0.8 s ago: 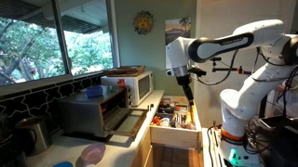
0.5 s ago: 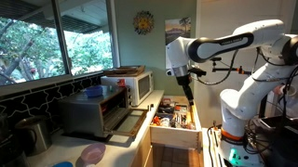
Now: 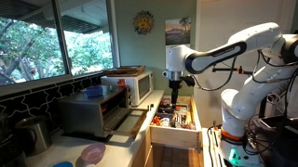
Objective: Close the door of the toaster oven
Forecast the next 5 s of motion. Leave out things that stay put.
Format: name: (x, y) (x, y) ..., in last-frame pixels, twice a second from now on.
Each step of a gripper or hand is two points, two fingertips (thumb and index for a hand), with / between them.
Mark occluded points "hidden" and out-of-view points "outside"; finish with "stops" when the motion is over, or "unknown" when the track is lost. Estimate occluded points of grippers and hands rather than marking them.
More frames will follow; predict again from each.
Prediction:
black robot gripper: (173, 109)/(174, 106) (164, 106)/(166, 104) (161, 104)/(165, 103) (157, 104)/(164, 103) (159, 105)/(165, 104) (157, 104)/(163, 103) (155, 103)/(161, 102) (156, 104)/(160, 105) (151, 104)/(154, 107) (145, 103)/(149, 108) (144, 104)/(148, 108)
human hand: (273, 96)/(270, 99) outside outside (284, 77)/(281, 80) outside outside (264, 86)/(260, 89) (270, 87)/(267, 91) (278, 90)/(274, 94) (278, 92)/(275, 97) (279, 92)/(276, 97)

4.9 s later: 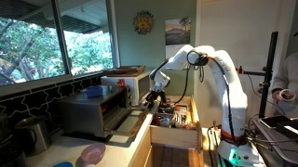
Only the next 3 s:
toaster oven door: (129, 122) (128, 118) (125, 115) (121, 112) (118, 110) stops
black robot gripper: (144, 105)/(149, 109) (142, 101)/(146, 104) (138, 97)/(142, 100) (134, 94)/(138, 96) (133, 90)/(136, 91) (141, 86)/(143, 88) (151, 87)/(152, 88)
human hand: (279, 93)/(276, 98) (279, 85)/(276, 90) (279, 83)/(277, 88) (280, 83)/(278, 88) (281, 79)/(279, 83) (283, 65)/(280, 70) (290, 63)/(287, 69)

